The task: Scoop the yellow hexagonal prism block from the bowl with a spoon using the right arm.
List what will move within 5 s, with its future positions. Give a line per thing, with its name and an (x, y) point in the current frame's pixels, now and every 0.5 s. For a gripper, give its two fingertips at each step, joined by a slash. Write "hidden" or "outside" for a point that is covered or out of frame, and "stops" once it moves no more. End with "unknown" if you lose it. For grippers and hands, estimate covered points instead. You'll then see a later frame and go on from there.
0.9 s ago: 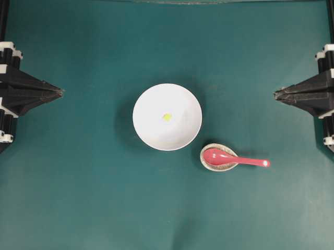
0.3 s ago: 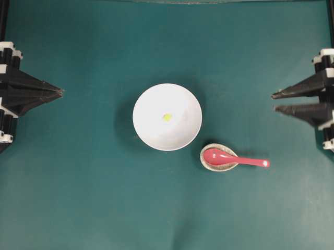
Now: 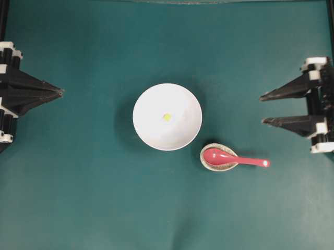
red spoon: (234, 159) (234, 159) (234, 159) (234, 159) (234, 159) (234, 160) (236, 160) (236, 159) (235, 159) (235, 159) (233, 152)
robot's right gripper: (269, 129)/(265, 90) (252, 154)/(247, 121) (243, 169)/(242, 138) (240, 175)/(241, 145) (242, 176)/(243, 147) (243, 172)/(244, 151) (246, 169)/(246, 151) (245, 175)/(246, 148) (245, 173)/(246, 146) (245, 168)/(246, 150) (249, 170)/(249, 150)

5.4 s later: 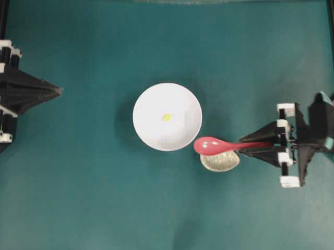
red spoon: (231, 146) (207, 132) (182, 118) (189, 117) (186, 116) (179, 114) (171, 112) (165, 108) (172, 106) (182, 103) (198, 98)
yellow hexagonal block: (167, 117) hidden hidden (167, 117) (164, 115) (157, 114) (148, 112) (143, 109) (148, 106) (158, 103) (178, 98)
robot's left gripper: (52, 92)/(52, 98) (59, 93)/(59, 99) (59, 91)/(59, 96) stops
robot's right gripper: (242, 155)/(242, 135) (213, 128)/(215, 111) (195, 125)/(198, 109) (198, 124)/(203, 109) (194, 123)/(199, 108) (184, 118)/(189, 103) (174, 115)/(178, 99) (166, 112)/(171, 96) (173, 115)/(177, 98) (200, 110)/(202, 91) (211, 108)/(213, 88)

